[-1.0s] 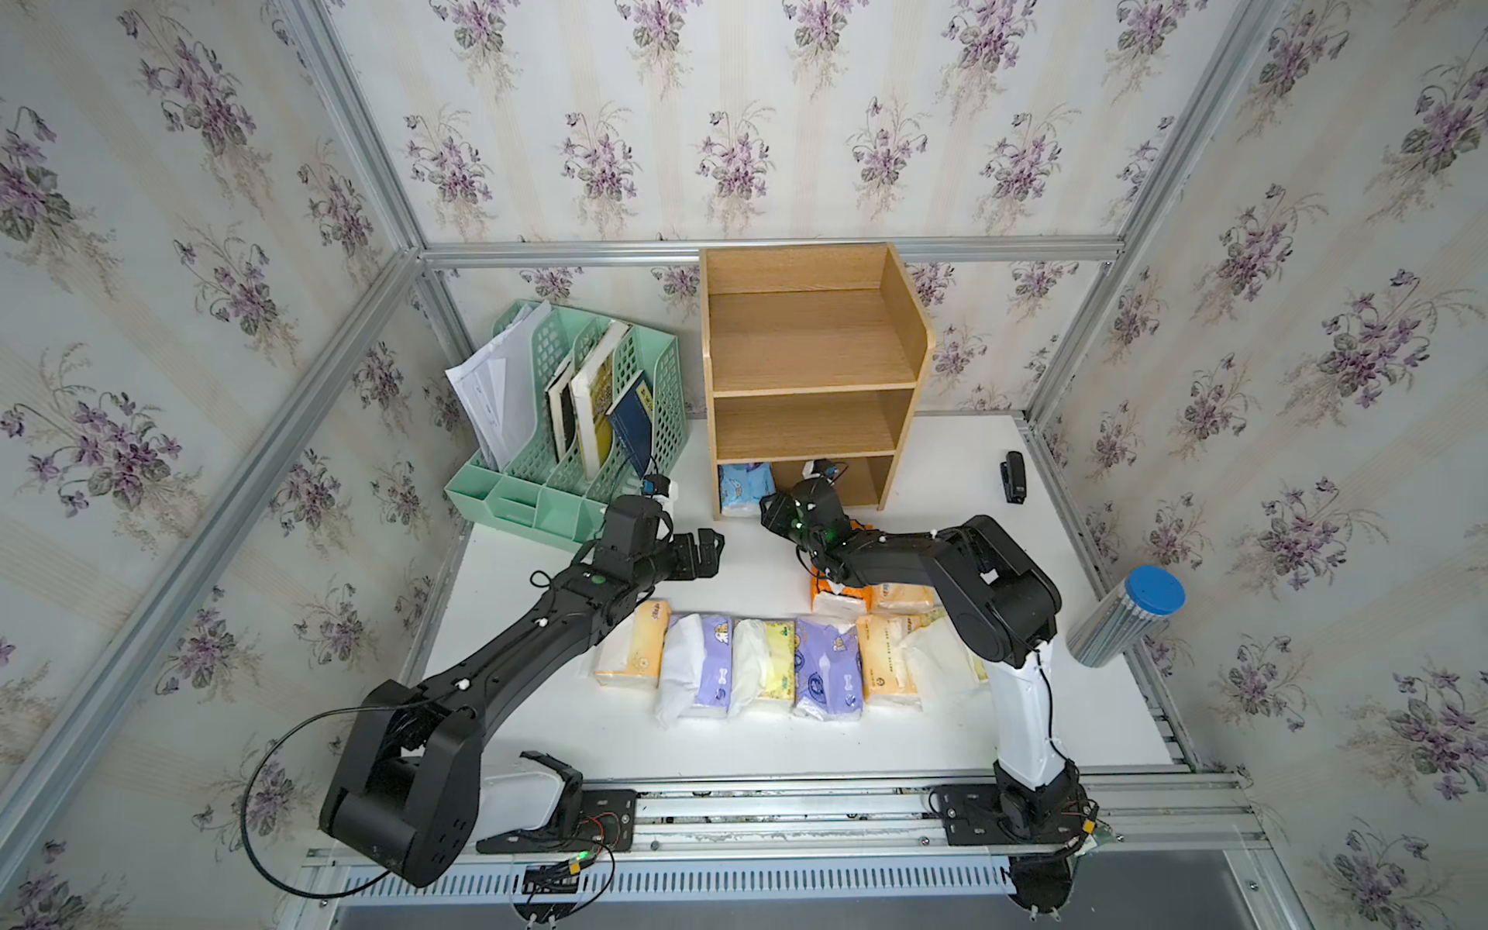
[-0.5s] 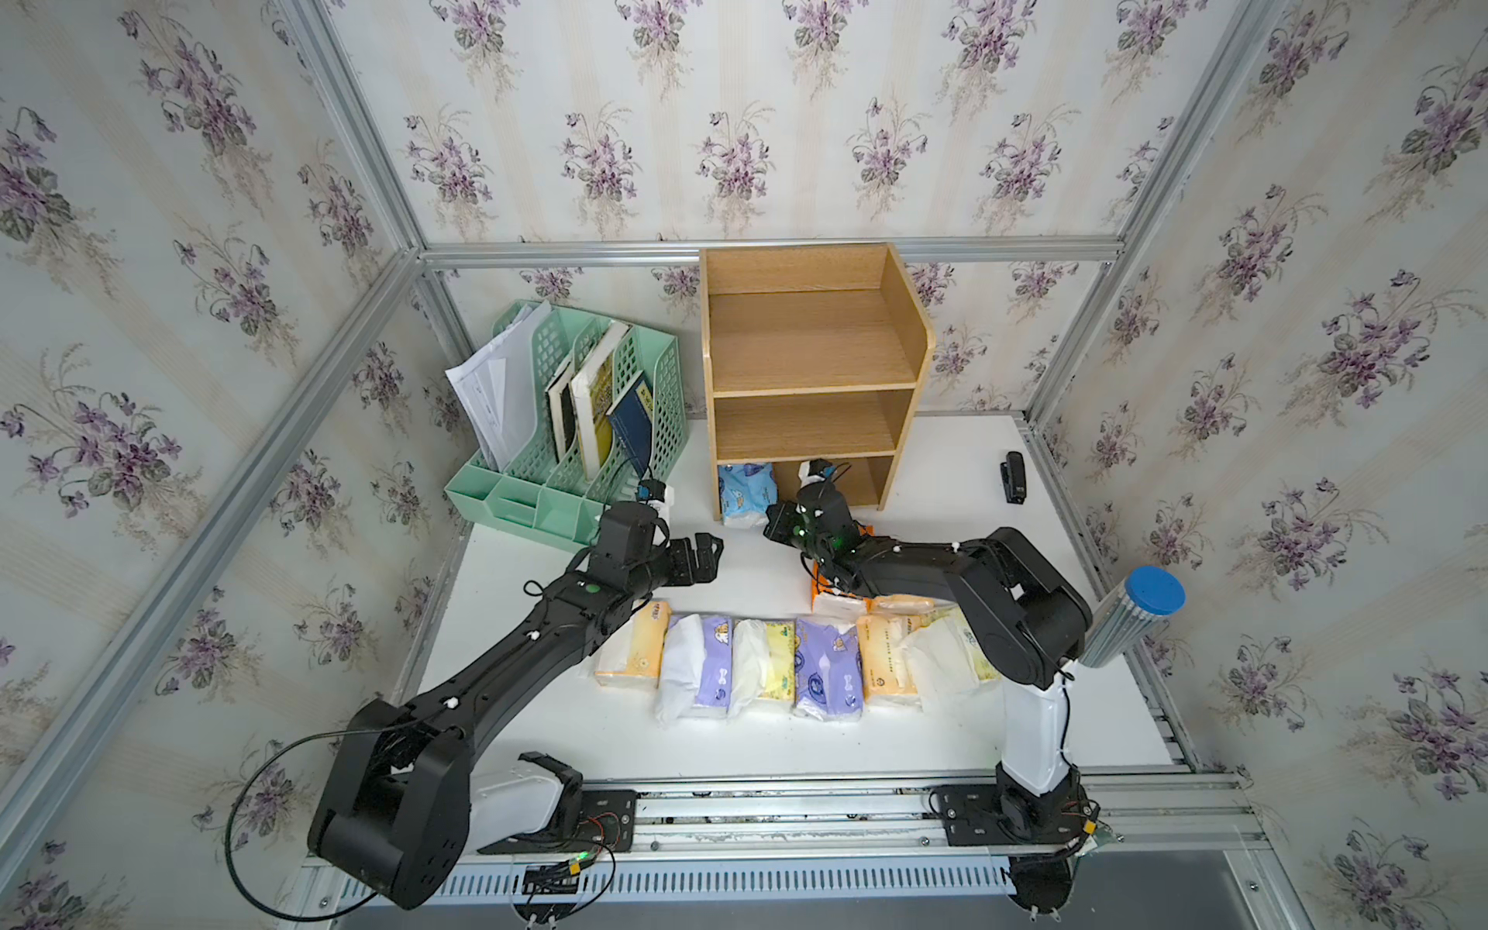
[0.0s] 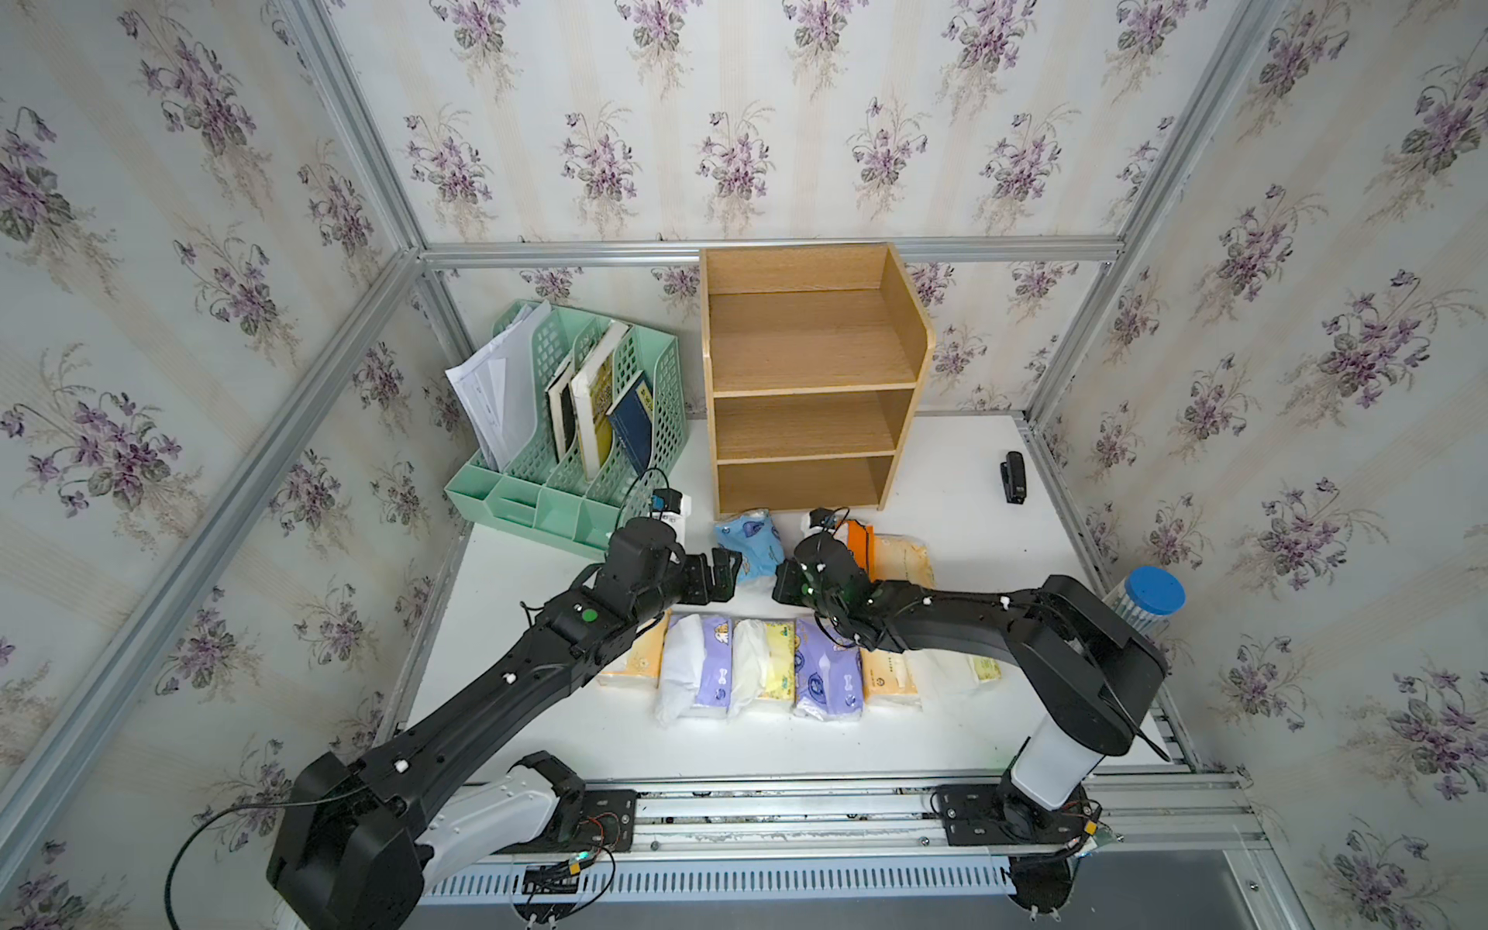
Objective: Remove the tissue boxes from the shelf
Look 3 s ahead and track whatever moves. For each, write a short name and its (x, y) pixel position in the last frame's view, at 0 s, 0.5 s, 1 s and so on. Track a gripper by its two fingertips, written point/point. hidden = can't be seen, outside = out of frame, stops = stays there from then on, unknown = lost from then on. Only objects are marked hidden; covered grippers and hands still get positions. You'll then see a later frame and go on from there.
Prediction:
robot's left gripper: (685, 556)/(740, 557) (659, 562)/(720, 565) (547, 558)/(618, 553) (519, 567)/(583, 556) (540, 559)/(599, 553) (559, 537)/(615, 537) (561, 540)/(617, 540)
robot's right gripper: (778, 569)/(780, 569) (780, 558)/(822, 563) (971, 508)/(1032, 530) (978, 532)/(1037, 551) (968, 544)/(1026, 559) (963, 527)/(1021, 540) (954, 525)/(1011, 534)

